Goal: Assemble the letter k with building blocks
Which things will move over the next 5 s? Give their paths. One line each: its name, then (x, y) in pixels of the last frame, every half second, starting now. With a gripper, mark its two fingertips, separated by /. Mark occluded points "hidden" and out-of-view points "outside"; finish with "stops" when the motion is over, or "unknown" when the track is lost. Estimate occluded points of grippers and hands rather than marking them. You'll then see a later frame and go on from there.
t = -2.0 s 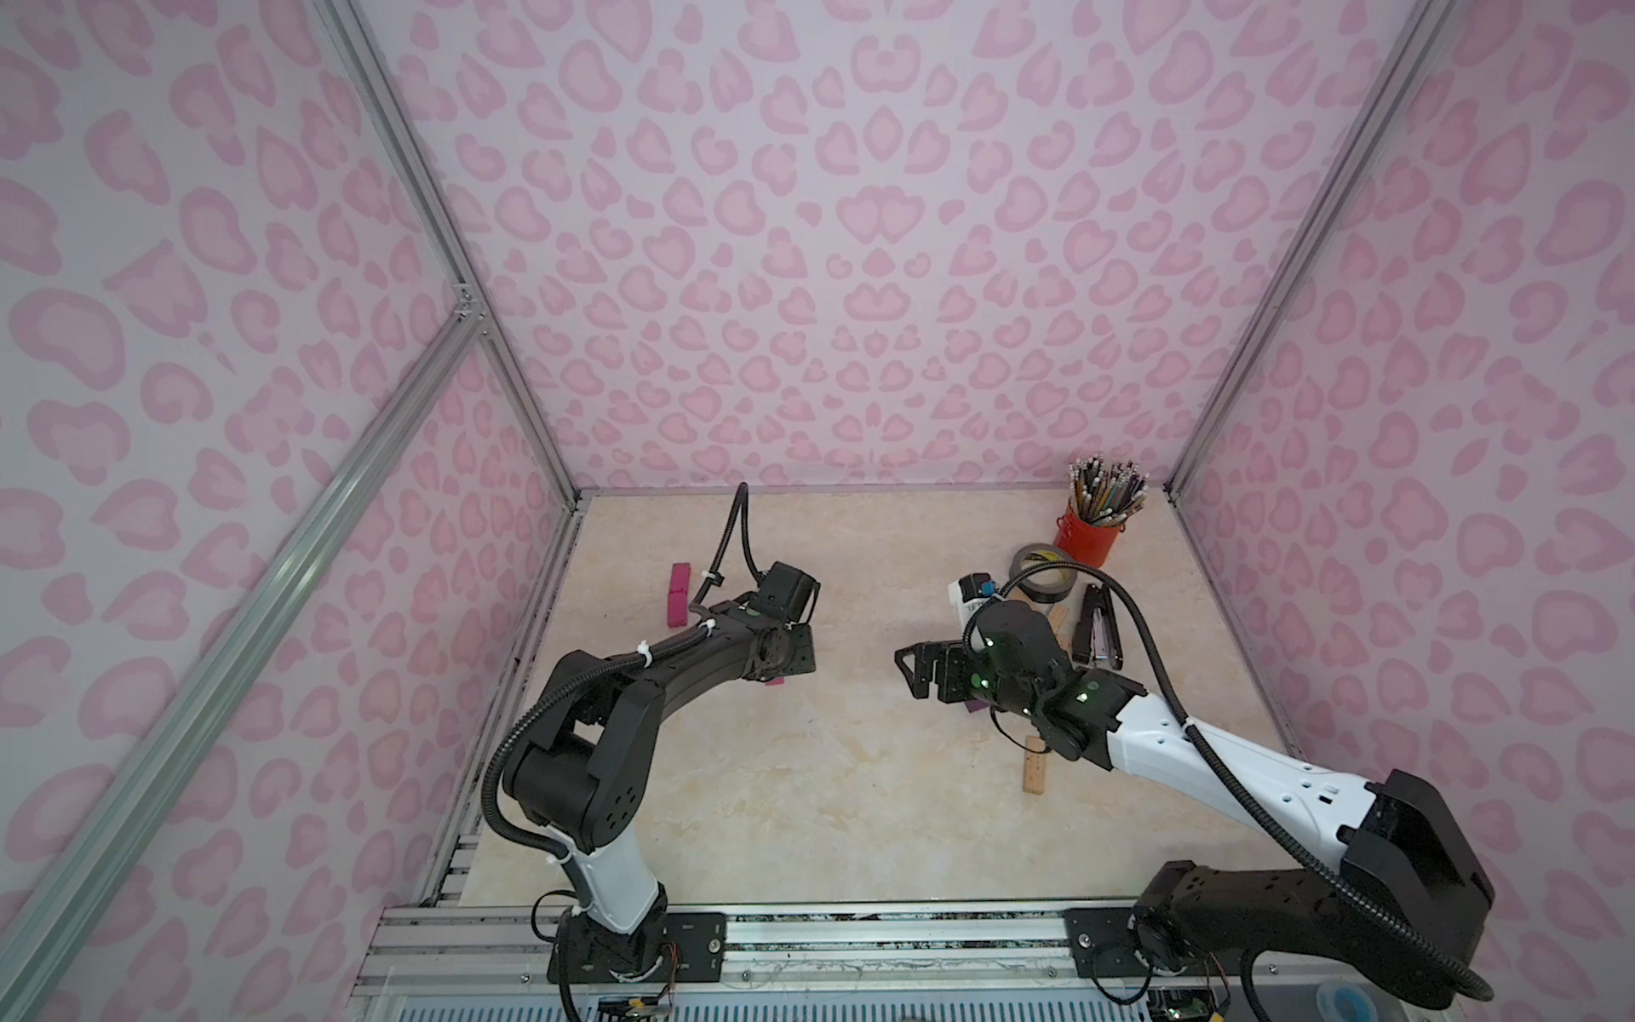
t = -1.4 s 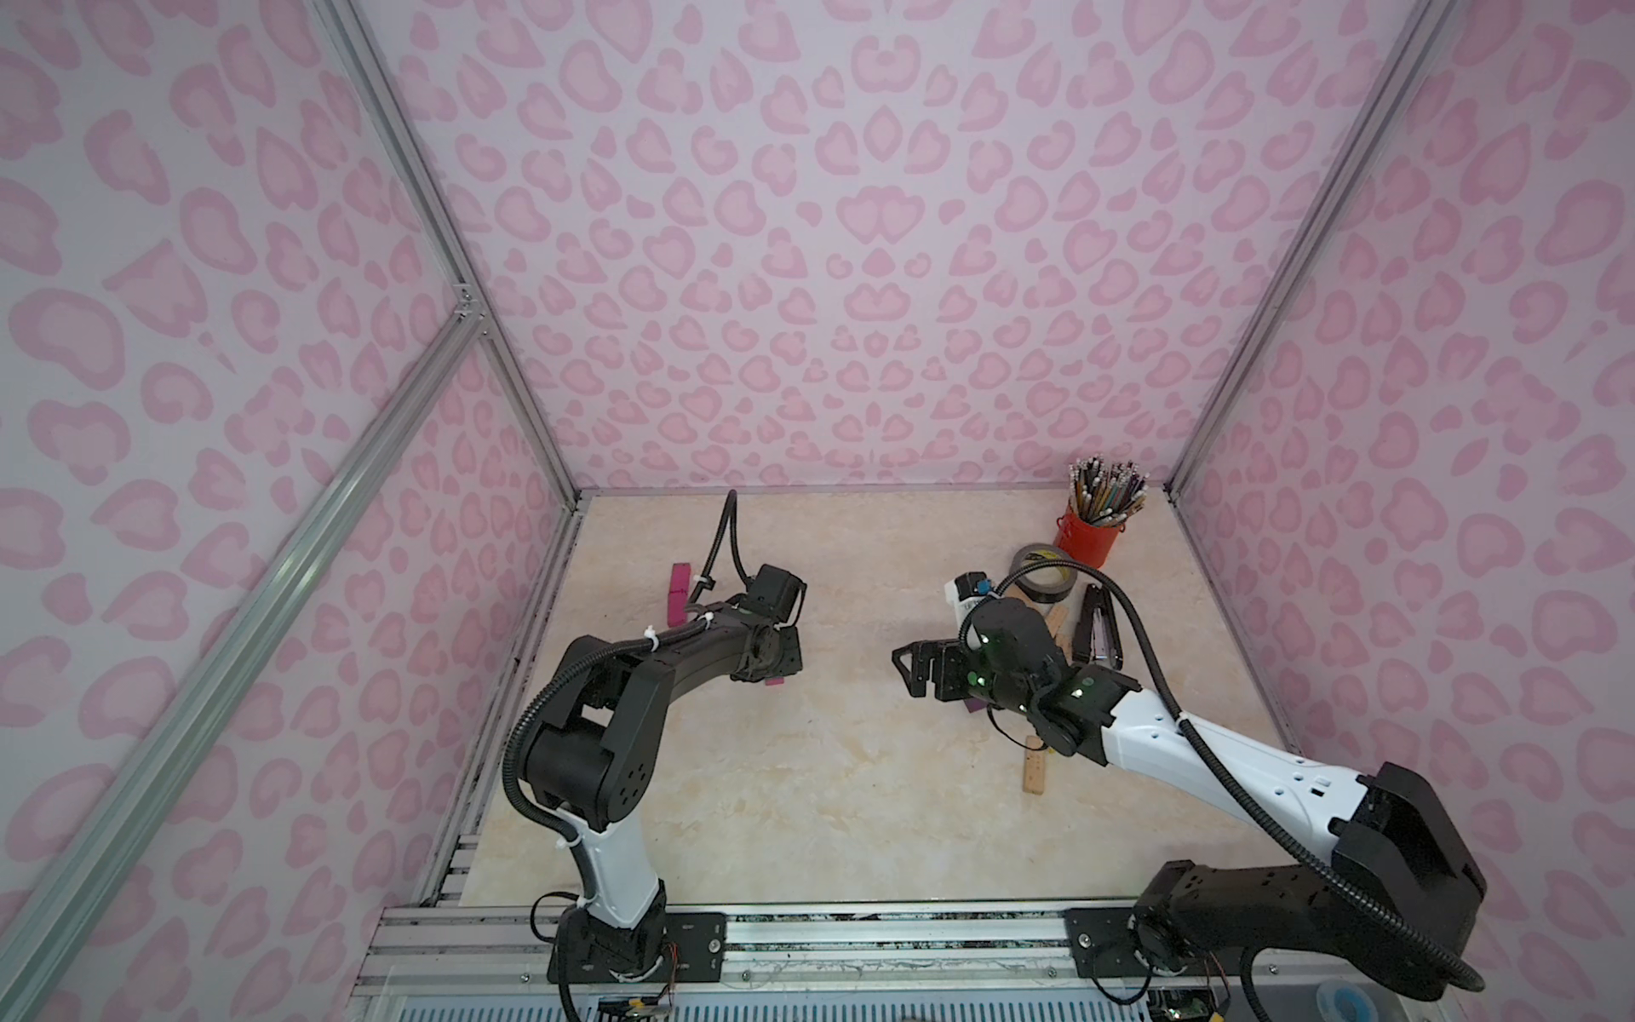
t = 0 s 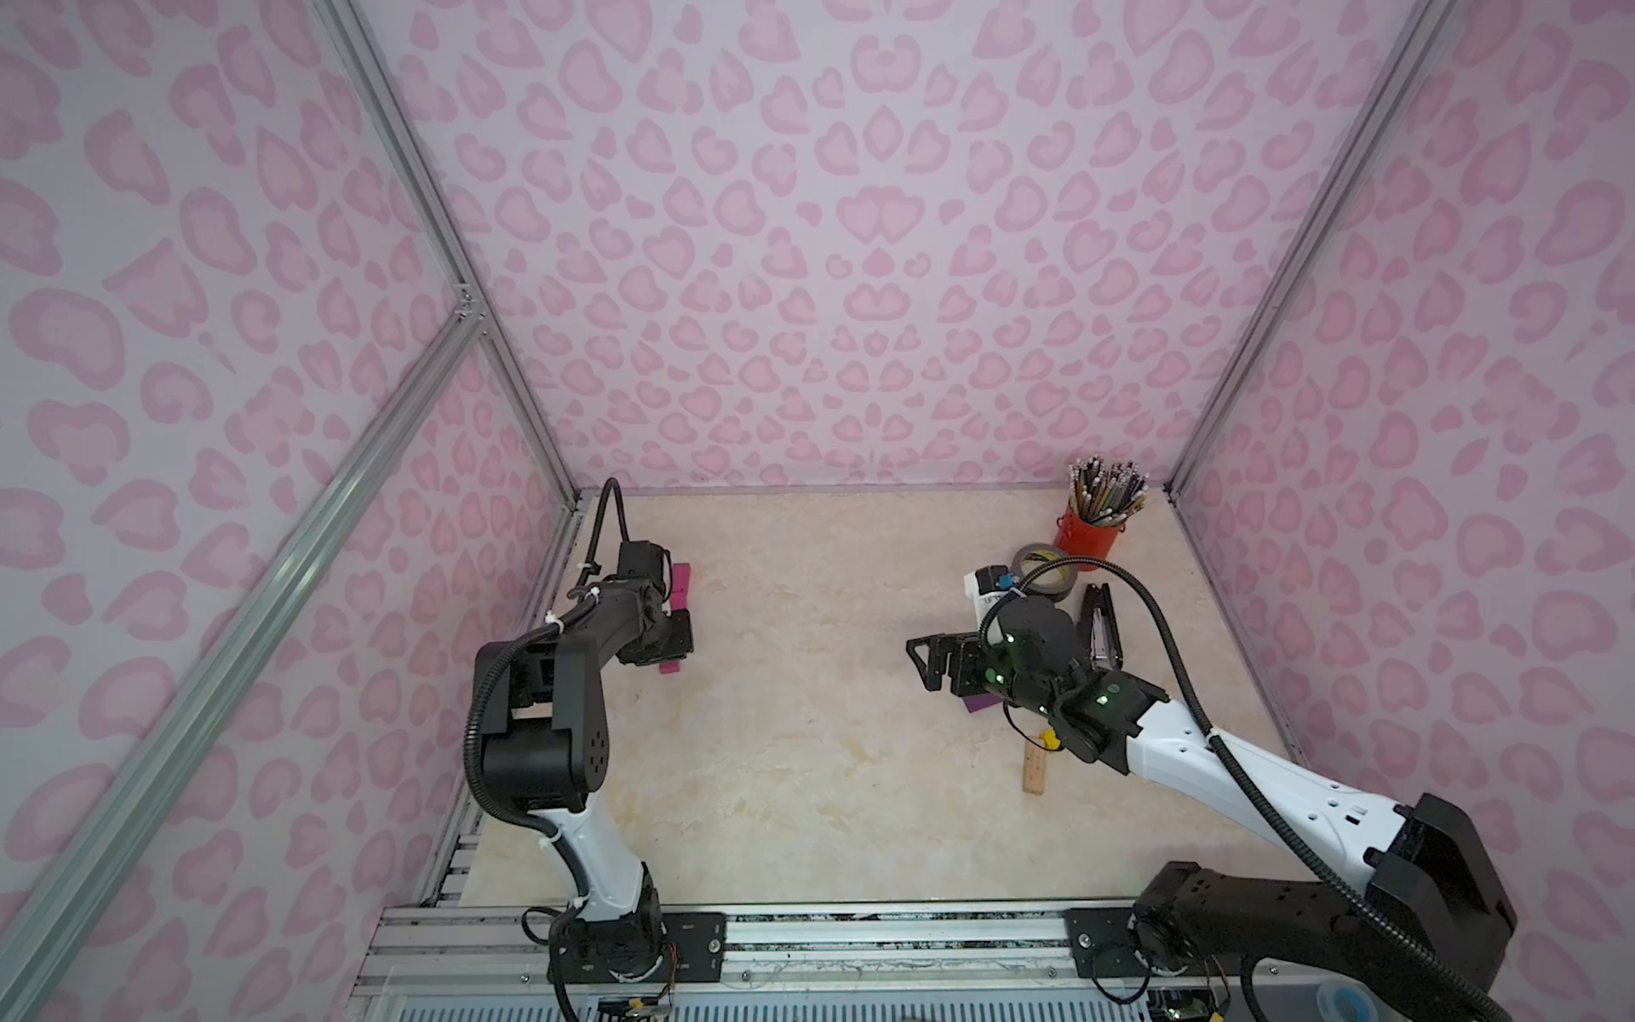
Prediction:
robot's left gripper: (663, 649)/(680, 647) (668, 644)/(684, 642) (669, 641)/(685, 638) (668, 641)/(687, 638) (668, 639)/(687, 636) (667, 638)/(686, 635) (668, 636)/(688, 632) (667, 636)/(688, 632) (647, 603)/(694, 591) (781, 576)/(821, 609) (805, 596)/(836, 640)
robot's right gripper: (909, 644)/(964, 639) (900, 648)/(950, 641) (889, 652)/(933, 643) (888, 652)/(933, 644) (888, 652)/(933, 644) (889, 651)/(934, 644) (889, 651)/(934, 643) (889, 651)/(934, 644) (911, 637)/(960, 635) (990, 643)/(1042, 658) (952, 662)/(1000, 669)

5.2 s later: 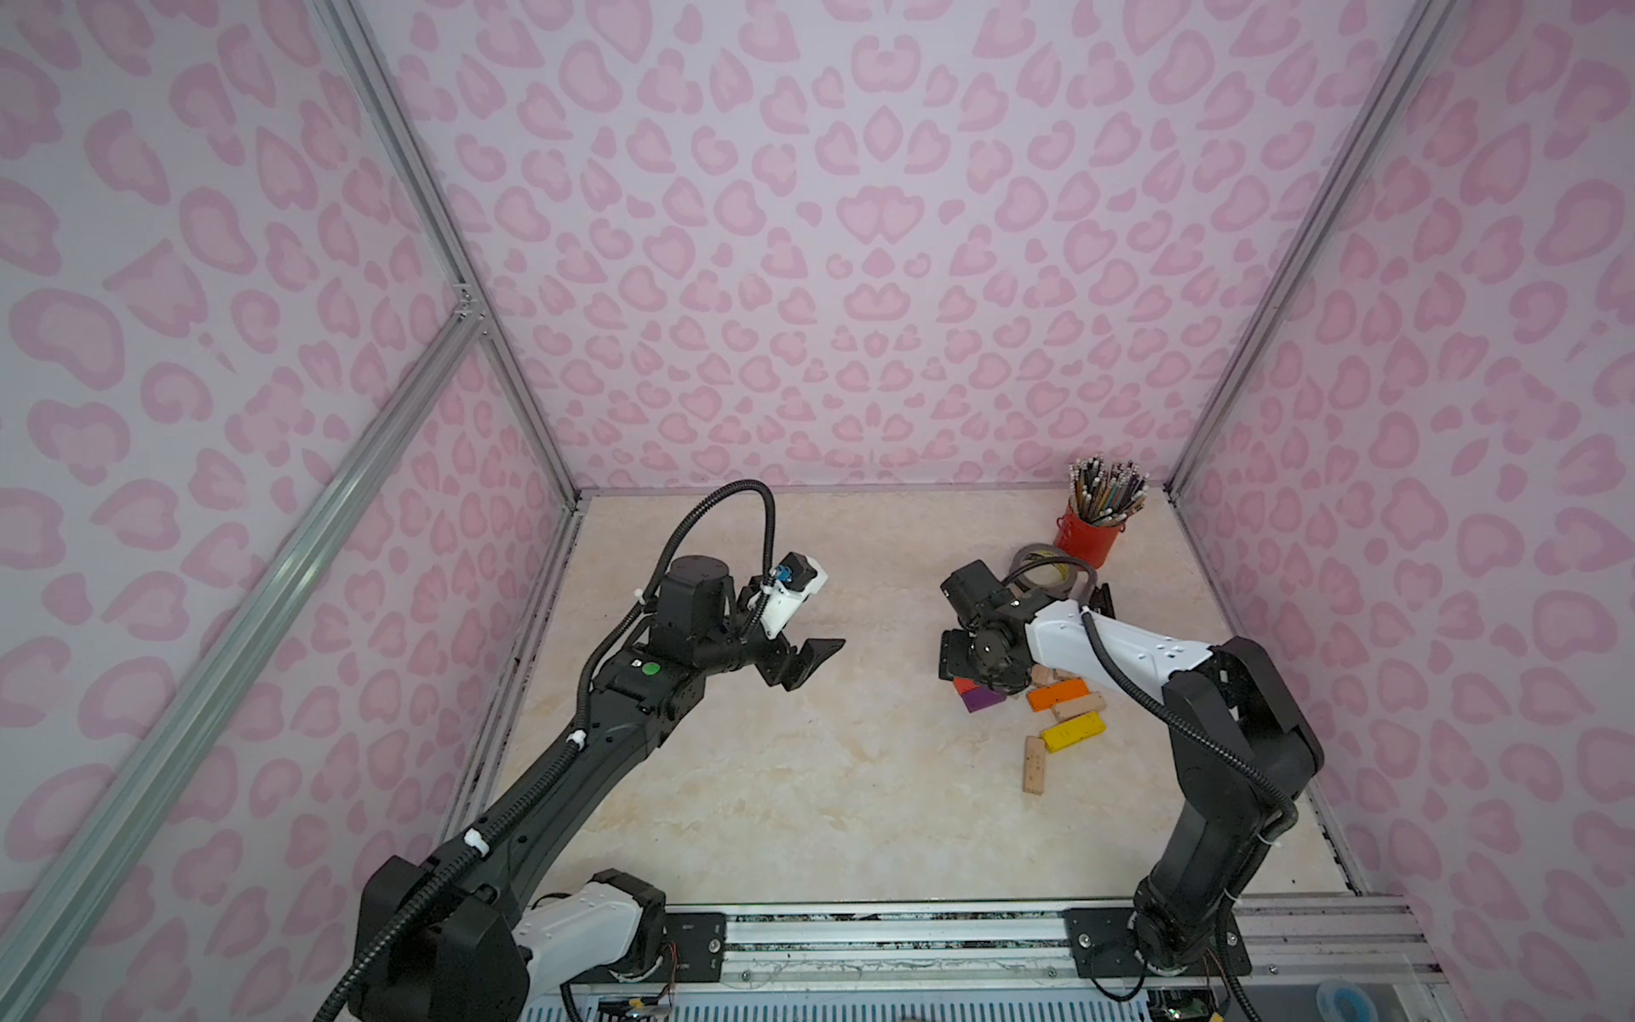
red block: (968, 680) hidden hidden hidden hidden (805, 623) (805, 623) (800, 624) (789, 627) (778, 628) (771, 626)
robot's left gripper: (806, 597)/(836, 642) (809, 603)/(838, 649) (808, 602)/(837, 648) (780, 588)/(816, 628) (710, 570)/(757, 586) (740, 566)/(775, 572) (795, 588)/(823, 599) (799, 609)/(825, 622) (794, 623)/(811, 632) (774, 622)/(789, 630) (766, 620)/(780, 628)
robot's right gripper: (947, 668)/(994, 675) (945, 672)/(987, 679) (935, 669)/(965, 675) (908, 661)/(924, 665) (798, 631)/(821, 642) (856, 627)/(891, 631) (920, 677)/(971, 656) stops

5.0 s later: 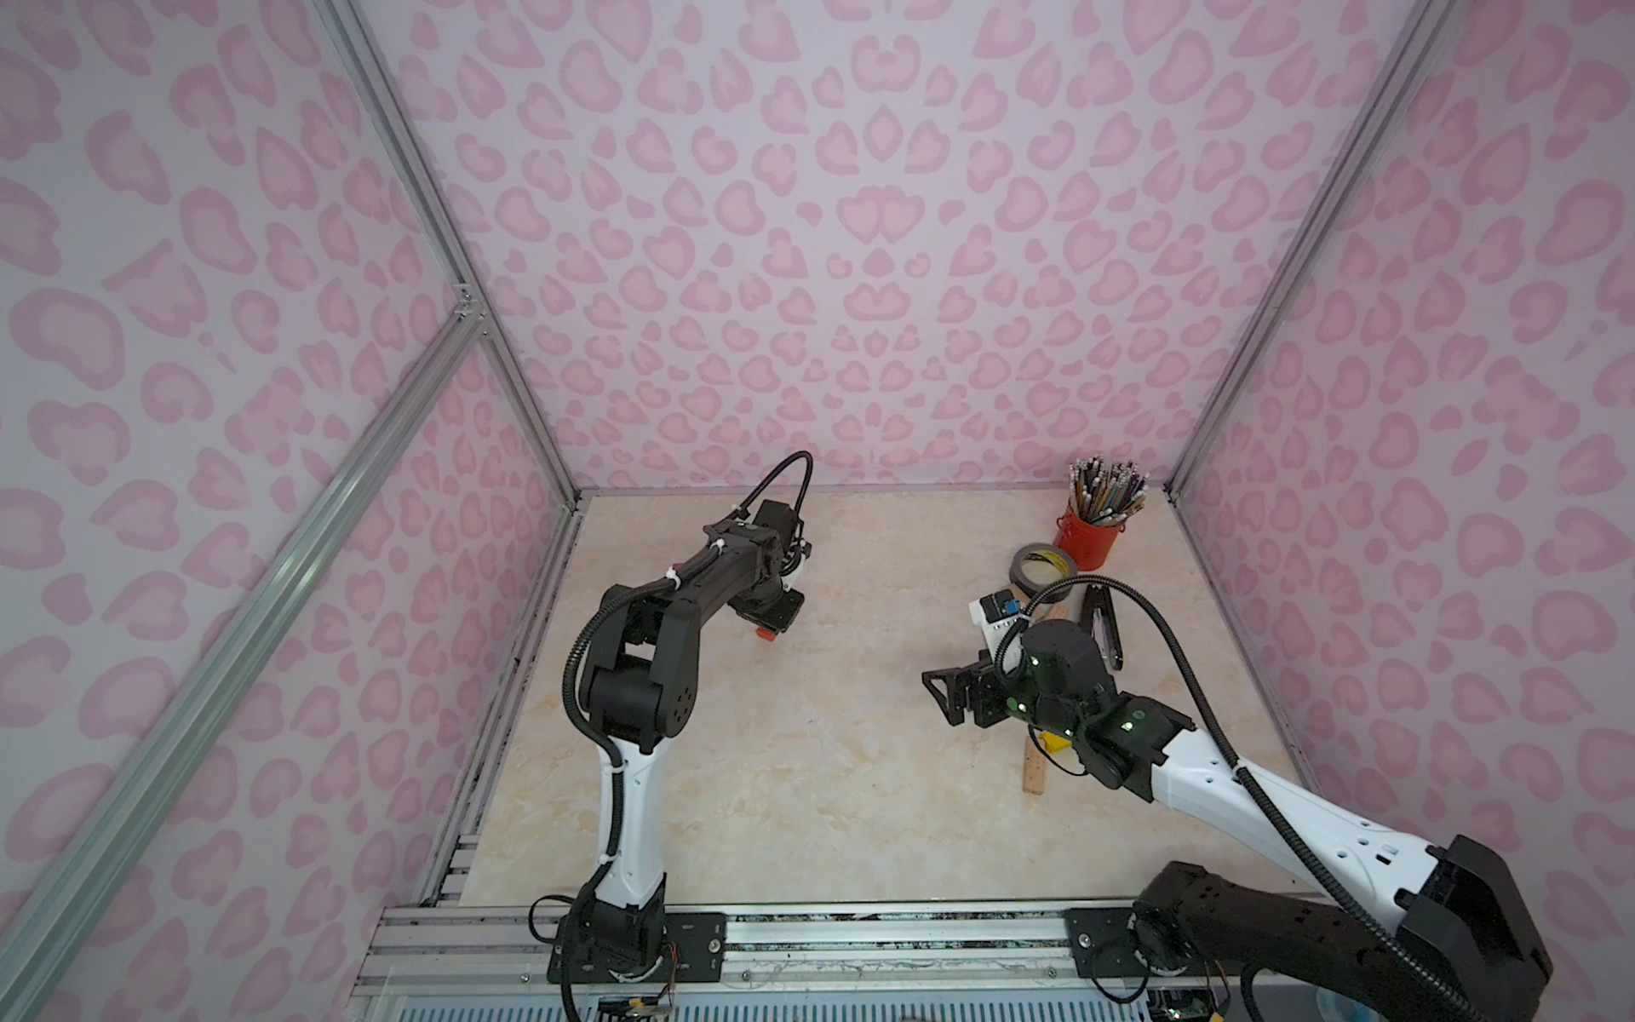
red block: (772, 626) (761, 622) (738, 612) (721, 605) (716, 602) (710, 599) (707, 597) (705, 595) (705, 593) hidden hidden
robot's left gripper: (767, 620)/(781, 628) (759, 621)/(773, 629) (727, 605)/(742, 613) (707, 598)/(726, 607) (697, 592)/(716, 602) (695, 590)/(714, 600) (698, 588)/(716, 597) (697, 587)/(715, 596) (700, 577)/(727, 588) (746, 542)/(785, 551) (777, 593)/(824, 628)
robot's right gripper: (924, 677)/(977, 657) (922, 674)/(975, 654) (917, 674)/(970, 654) (912, 675)/(965, 656) (911, 676)/(963, 658) (911, 676)/(963, 659) (911, 676)/(963, 659) (911, 676)/(963, 660) (911, 675)/(964, 659) (976, 658)/(1031, 667) (971, 685)/(1014, 705)

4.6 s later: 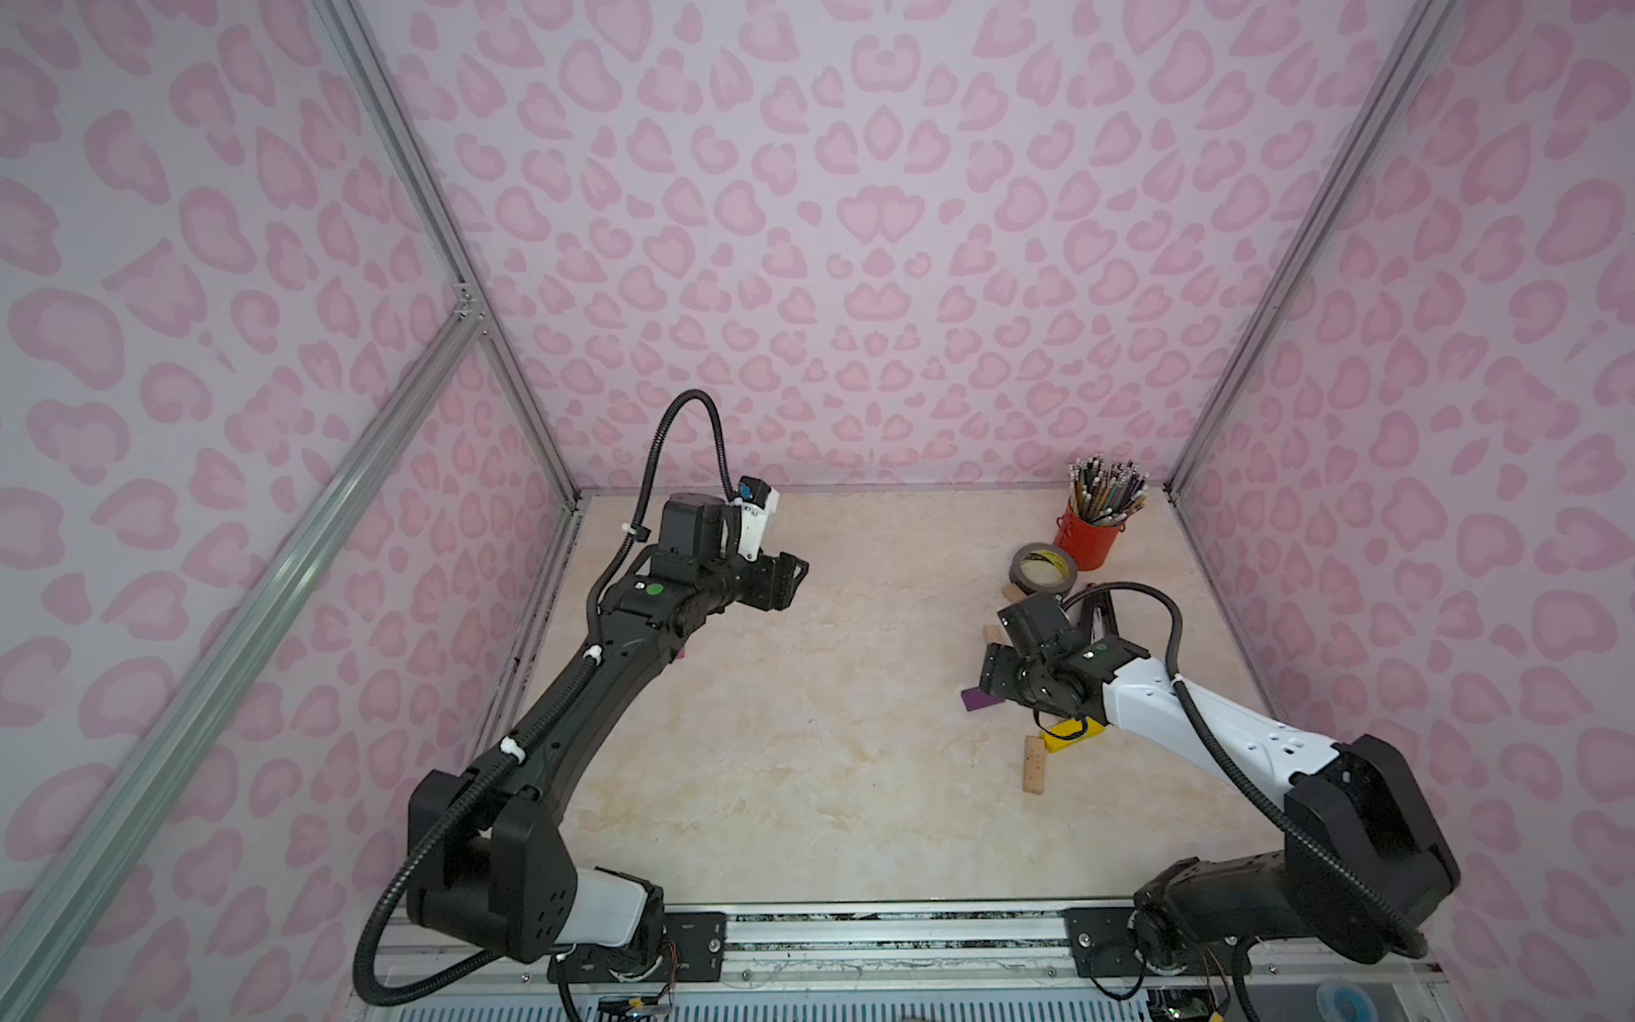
purple block: (981, 695) hidden hidden hidden hidden (761, 685) (759, 685) hidden (739, 669) (726, 654) (717, 644)
robot's left gripper: (765, 556)/(805, 569) (779, 596)/(824, 633) (773, 595)/(819, 633) (748, 589)/(799, 616) (700, 569)/(756, 582) (689, 569)/(747, 581) (639, 573)/(702, 572) (629, 576)/(690, 571) stops
robot's right gripper: (985, 673)/(1036, 689) (969, 687)/(1010, 706) (973, 690)/(997, 701) (954, 686)/(961, 688) (790, 695)/(796, 692) (760, 678)/(776, 674) (769, 690)/(796, 671) (758, 708)/(775, 687) (743, 682)/(755, 669) (715, 655)/(727, 644) (708, 652)/(723, 639)

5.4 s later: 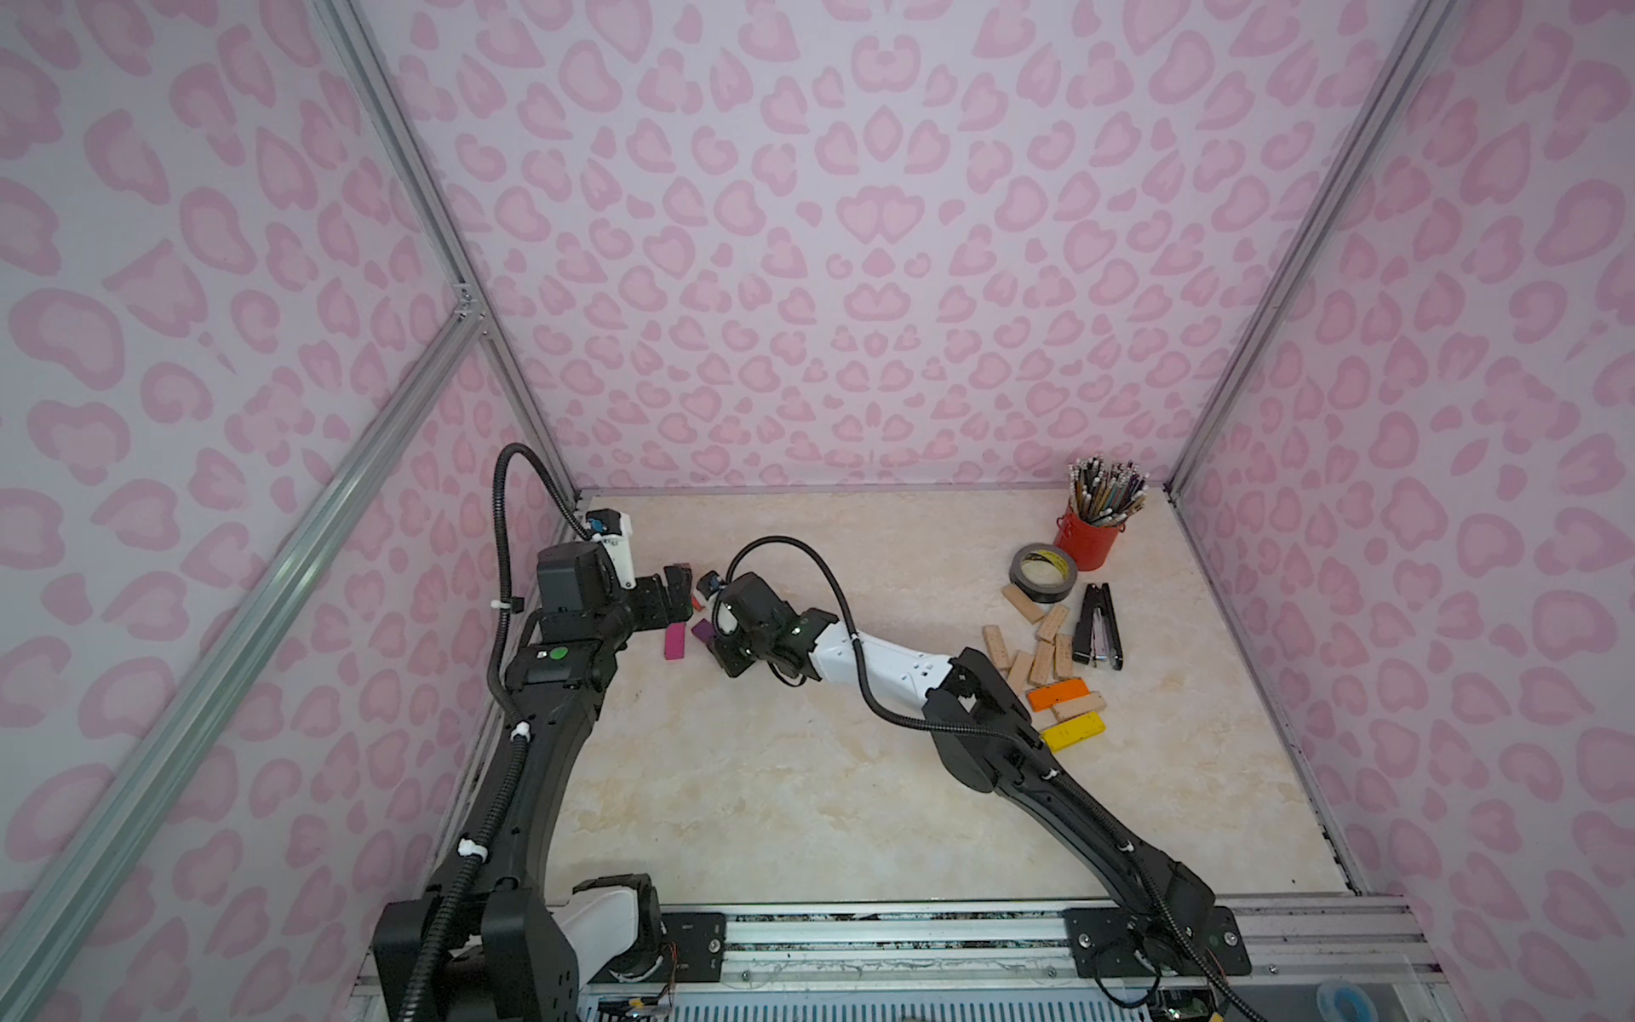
robot's left gripper: (627, 577)/(688, 572) (627, 579)/(688, 573) (627, 580)/(688, 574) (627, 581)/(688, 574) (626, 581)/(688, 574) (625, 581)/(687, 574) (644, 577)/(705, 576) (812, 614)/(855, 663) (827, 630)/(862, 690) (820, 621)/(856, 680) (768, 591)/(818, 634)
robot's right gripper: (709, 647)/(723, 636) (706, 642)/(721, 631) (705, 641)/(720, 630) (703, 639)/(718, 628) (701, 637)/(717, 626) (699, 639)/(721, 625) (752, 623)/(784, 603) (994, 627)/(1037, 629) (1002, 655)/(1036, 656) (985, 646)/(1004, 645) (921, 609)/(934, 609)

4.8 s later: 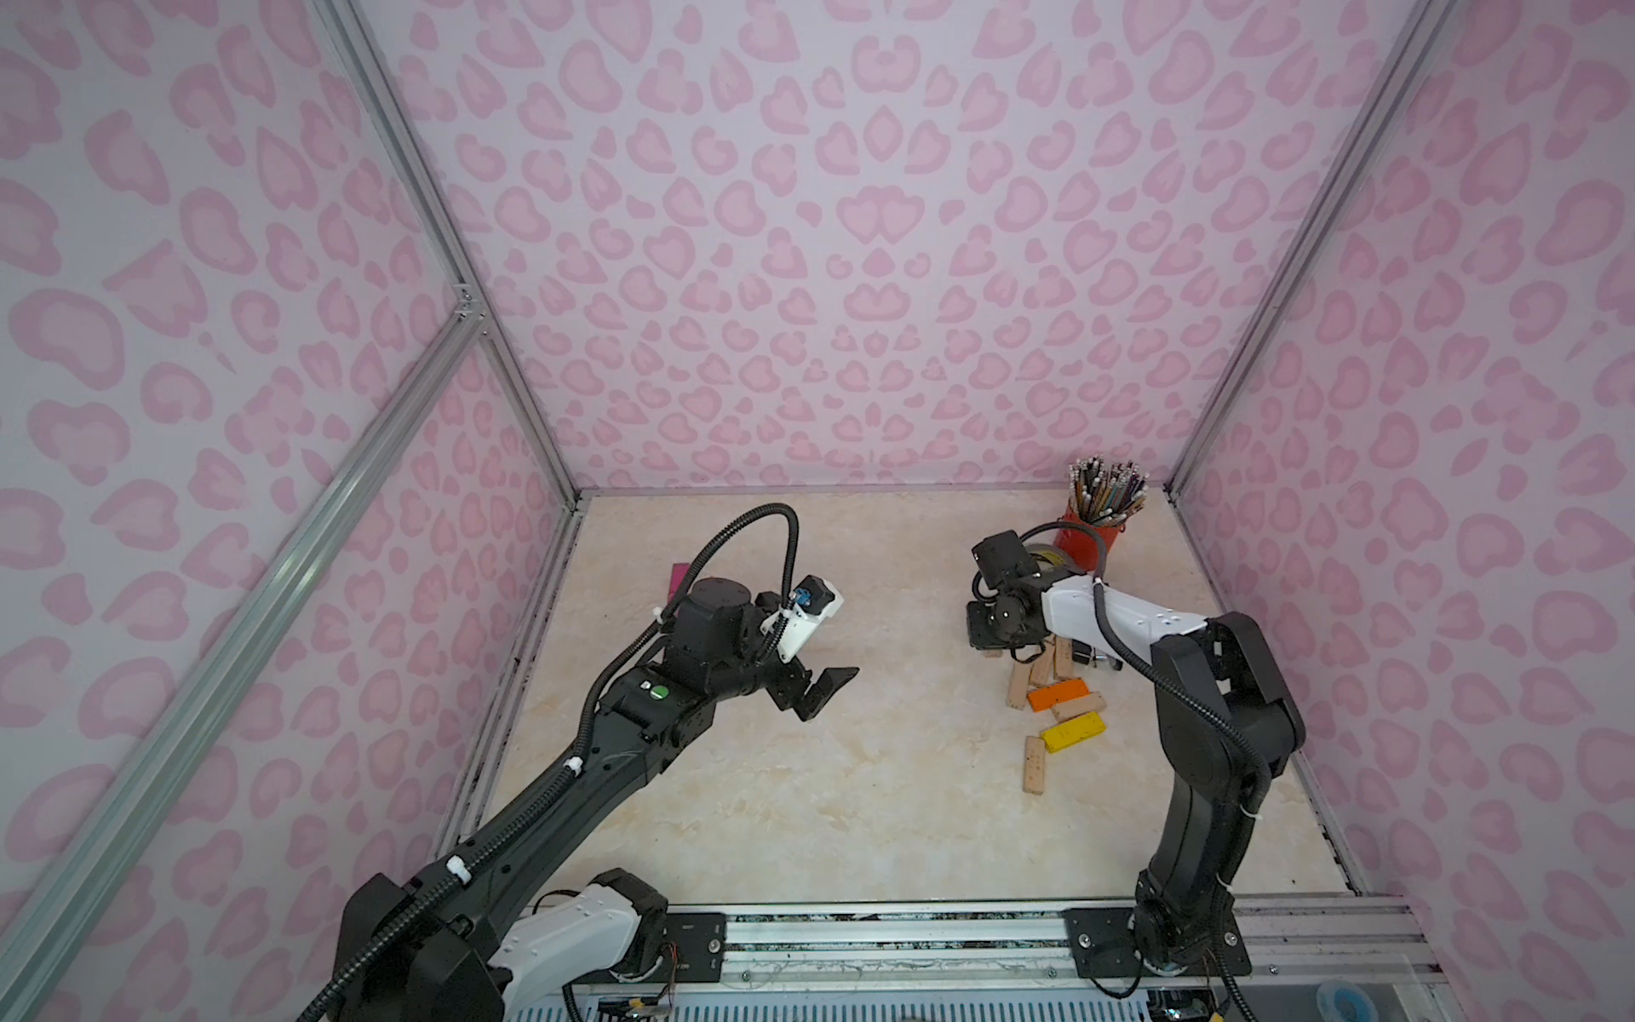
plain wooden block: (1035, 764) (1035, 764) (1035, 764) (1035, 764) (1035, 764) (1035, 764) (1035, 764) (1037, 766) (1019, 746) (943, 683) (843, 654)
robot's left gripper: (809, 614)/(848, 669) (745, 583)/(800, 620) (730, 579)/(787, 612) (729, 579)/(786, 612) (729, 579)/(786, 611) (772, 597)/(820, 647) (821, 636)/(852, 700) (831, 649)/(856, 716) (829, 648)/(855, 714) (772, 608)/(817, 660) (745, 594)/(797, 637)
robot's right gripper: (981, 635)/(992, 635) (848, 589)/(860, 589) (822, 576)/(833, 577) (815, 576)/(833, 578) (809, 556)/(841, 560) (916, 587)/(956, 586) (1028, 695)/(1077, 700) (1026, 749)/(1057, 752) (1031, 751)/(1045, 753) (922, 664)/(936, 663) (829, 636)/(842, 637)

